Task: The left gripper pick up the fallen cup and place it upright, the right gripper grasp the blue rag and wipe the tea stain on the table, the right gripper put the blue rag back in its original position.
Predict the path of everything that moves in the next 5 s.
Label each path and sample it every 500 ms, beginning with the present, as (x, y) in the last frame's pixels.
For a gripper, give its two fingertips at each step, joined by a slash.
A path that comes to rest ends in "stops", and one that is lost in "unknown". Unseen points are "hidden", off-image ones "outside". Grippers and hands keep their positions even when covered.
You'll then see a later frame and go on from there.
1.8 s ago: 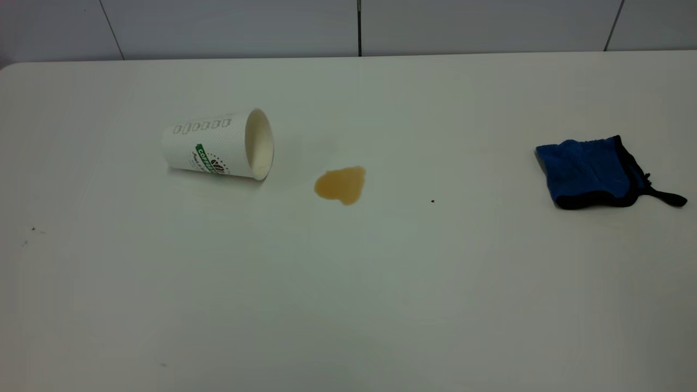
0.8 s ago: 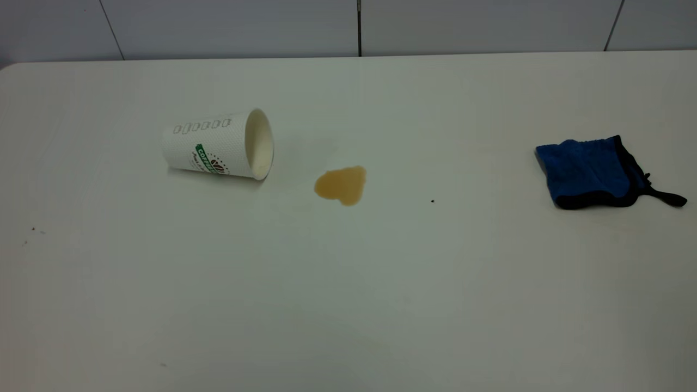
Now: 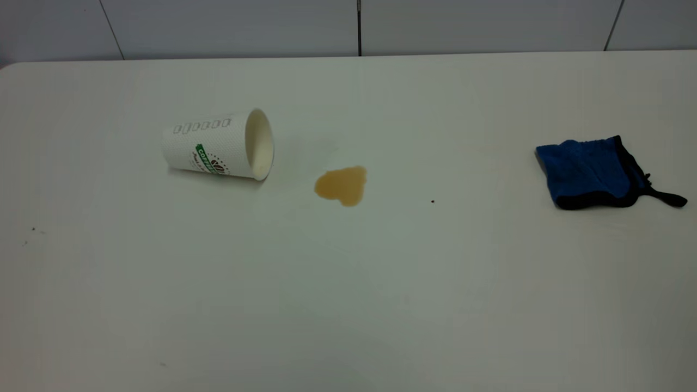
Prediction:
white paper cup: (220, 145) (220, 145) (220, 145) (220, 145) (220, 145) (220, 145) (220, 145) (220, 145) (223, 136) (241, 63) (230, 45)
robot's left gripper: outside outside outside (130, 4)/(135, 6) (215, 33)/(223, 37) (222, 59)/(264, 88) (216, 92)/(262, 120) (213, 111)/(252, 135) (218, 115)/(224, 119) (225, 15)/(226, 15) (196, 23)/(197, 23)

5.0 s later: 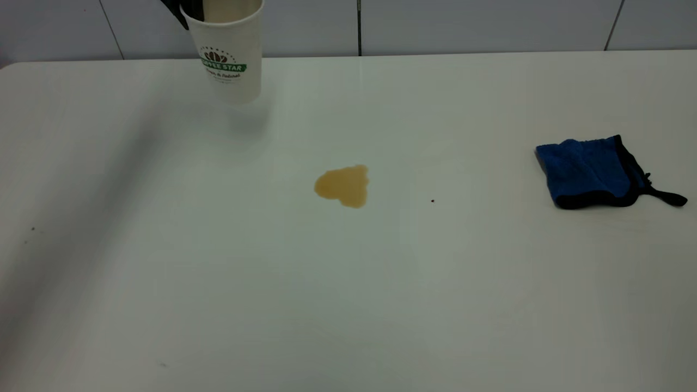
white paper cup: (228, 46) (237, 109) (251, 110) stops
robot's left gripper: (194, 25)/(195, 25) (202, 94)/(204, 93) (220, 95)/(227, 94) (212, 97)/(236, 93) (198, 29)/(229, 23) outside outside outside outside stops

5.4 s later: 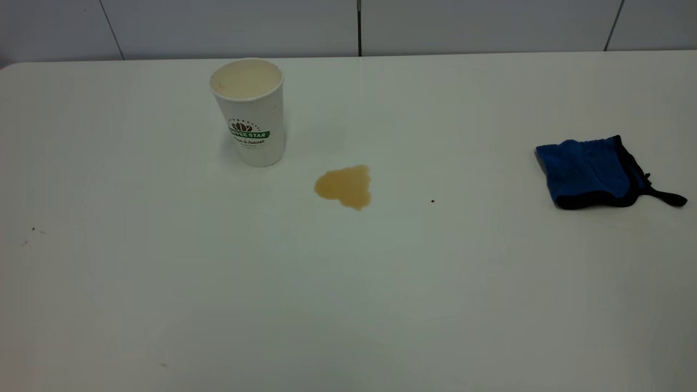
blue rag with black trim: (596, 173) (596, 173) (596, 173) (596, 173) (596, 173) (596, 173) (597, 173) (559, 178) (448, 207) (365, 212) (334, 191)
robot's right gripper: outside outside outside outside (639, 96)/outside (572, 134)/(625, 128) (574, 164)/(620, 160) (579, 166)/(583, 166) (435, 196)/(439, 196) (343, 214)/(347, 213) (324, 184)/(328, 183)

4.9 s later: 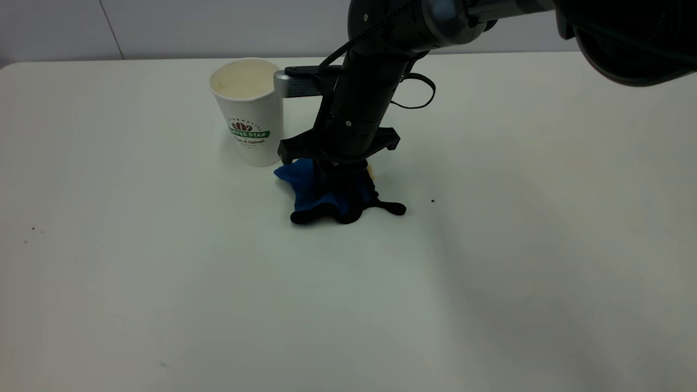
blue rag with black trim: (331, 193) (351, 184) (345, 181) (312, 183) (367, 163) (474, 150) (535, 153) (590, 157) stops
robot's right gripper: (322, 189)/(326, 189) (370, 160)/(374, 160) (322, 187)/(326, 186) (295, 182)/(300, 182) (343, 157)/(348, 158) (463, 150)/(468, 151) (544, 147)/(571, 153) (562, 97)/(611, 100) outside outside outside

